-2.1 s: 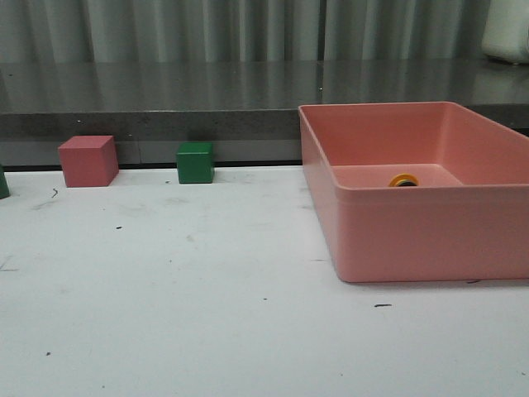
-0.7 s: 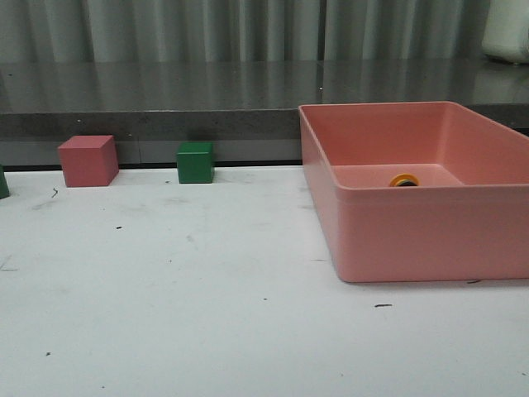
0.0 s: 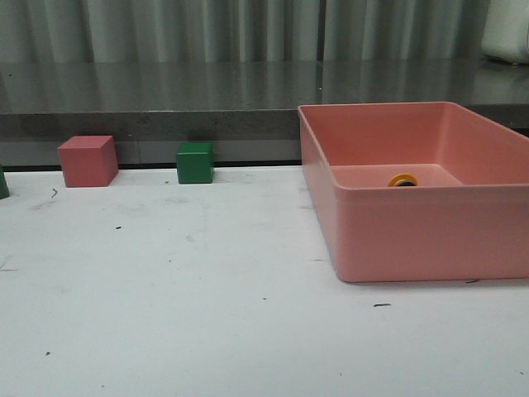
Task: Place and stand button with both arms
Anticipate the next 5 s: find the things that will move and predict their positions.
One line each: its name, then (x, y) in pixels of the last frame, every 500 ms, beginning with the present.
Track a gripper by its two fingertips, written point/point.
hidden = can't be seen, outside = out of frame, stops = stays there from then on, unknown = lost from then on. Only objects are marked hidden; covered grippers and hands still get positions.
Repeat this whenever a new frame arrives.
yellow-capped push button: (411, 203) (411, 203) (411, 203) (411, 203) (411, 203) (412, 203) (417, 203) (401, 147) (341, 42) (250, 120) (158, 207)
robot's right gripper: outside outside outside (469, 54)/outside (400, 146)/(458, 150) (383, 199)/(435, 202) (394, 197)/(421, 199) (399, 133)/(425, 135) (300, 20)/(329, 28) (35, 114)/(78, 124) (93, 229)/(126, 235)

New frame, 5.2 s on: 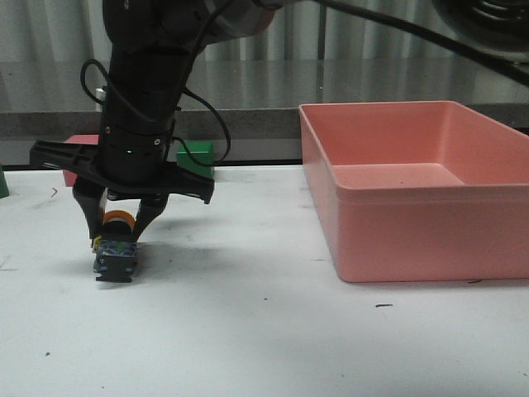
robot's left gripper: outside outside outside outside outside outside outside outside outside (38, 210)/(120, 189) (79, 246)/(152, 233)
robot's right gripper: (97, 237)/(129, 243) (66, 187)/(130, 199) (64, 57)/(76, 60) outside outside outside stops

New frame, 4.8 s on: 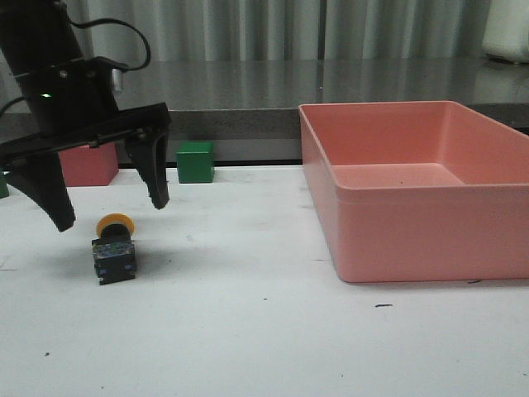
yellow-capped push button: (115, 249) (115, 249) (107, 250) (84, 202) (64, 162) (62, 175) (73, 221) (73, 225) stops
robot's left gripper: (79, 233)/(153, 216) (79, 267)/(149, 257) (100, 264)/(131, 259) (103, 219)/(132, 215) (61, 160)/(90, 158) (66, 176)/(92, 177) (81, 228)/(106, 230) (77, 229)/(112, 233) (72, 211)/(115, 222) (34, 63)/(84, 72) outside

